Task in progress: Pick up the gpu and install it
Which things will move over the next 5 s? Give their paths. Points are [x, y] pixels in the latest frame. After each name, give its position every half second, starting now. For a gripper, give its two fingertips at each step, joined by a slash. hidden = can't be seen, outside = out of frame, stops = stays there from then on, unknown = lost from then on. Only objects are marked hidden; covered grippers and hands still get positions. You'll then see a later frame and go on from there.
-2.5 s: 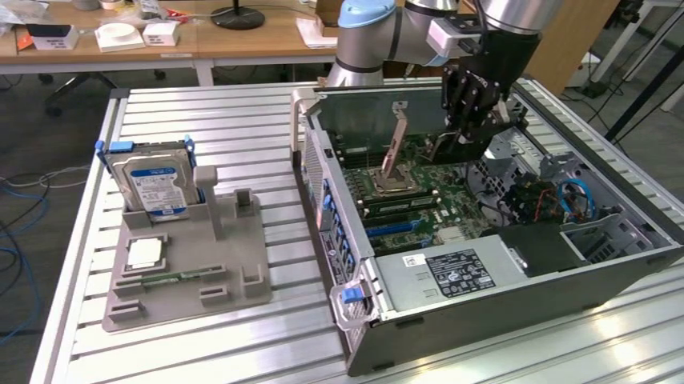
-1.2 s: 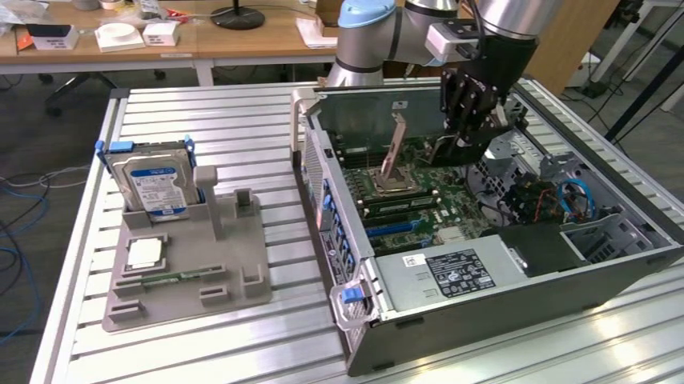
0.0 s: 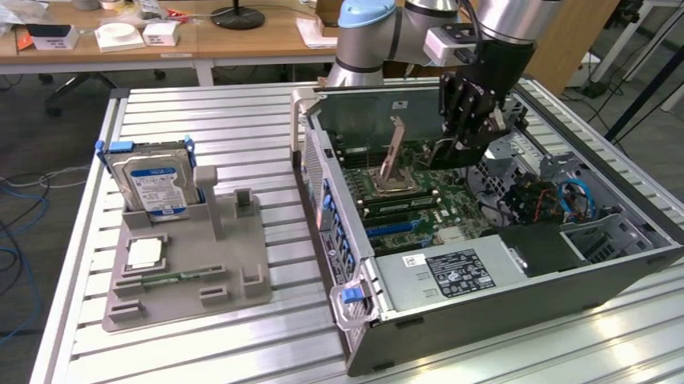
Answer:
graphics card with metal bracket: [434, 155] [433, 156] [433, 158] [432, 160] [431, 161] [431, 163] [431, 164] [430, 166] [429, 167] stops
black robot gripper: [455, 151]/[452, 145] [455, 153]/[451, 146] [454, 154]/[451, 148] [453, 156]/[450, 150] [453, 158]/[449, 152] [452, 160]/[449, 153] [451, 161]/[448, 155] [450, 162]/[447, 156] [450, 164]/[446, 158] stops

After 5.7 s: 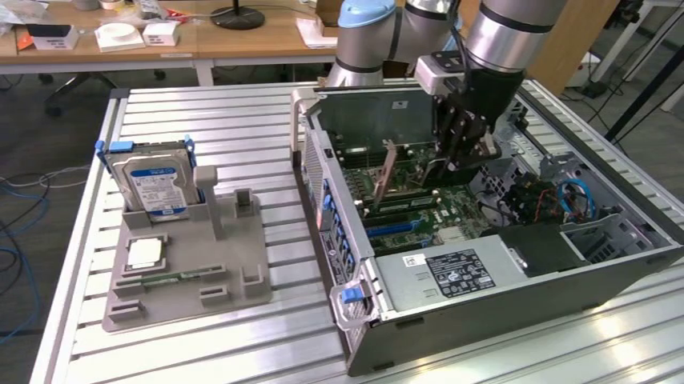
graphics card with metal bracket: [426, 174] [425, 176] [424, 178] [422, 180] [420, 182] [417, 185] [415, 187] [413, 190] [411, 193] [407, 195] [404, 198]
black robot gripper: [447, 172]/[444, 165] [445, 174]/[442, 168] [444, 176]/[441, 169] [442, 178]/[439, 171] [440, 180]/[437, 173] [437, 183]/[434, 176] [435, 186]/[432, 179] [433, 189]/[429, 182] [430, 192]/[427, 185] [426, 194]/[423, 188] [422, 197]/[419, 191]

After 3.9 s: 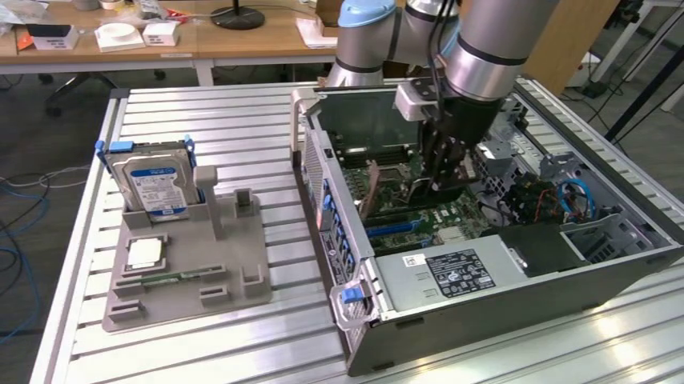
graphics card with metal bracket: [411, 192] [408, 195] [405, 197] [401, 200] [398, 203] [395, 205] [394, 206] [393, 207] [391, 209] stops
black robot gripper: [431, 191]/[427, 185] [427, 194]/[424, 187] [423, 197]/[420, 190] [419, 200]/[416, 193] [415, 203]/[412, 196] [412, 205]/[409, 199] [411, 206]/[408, 200] [410, 207]/[407, 201] [408, 209]/[405, 202] stops

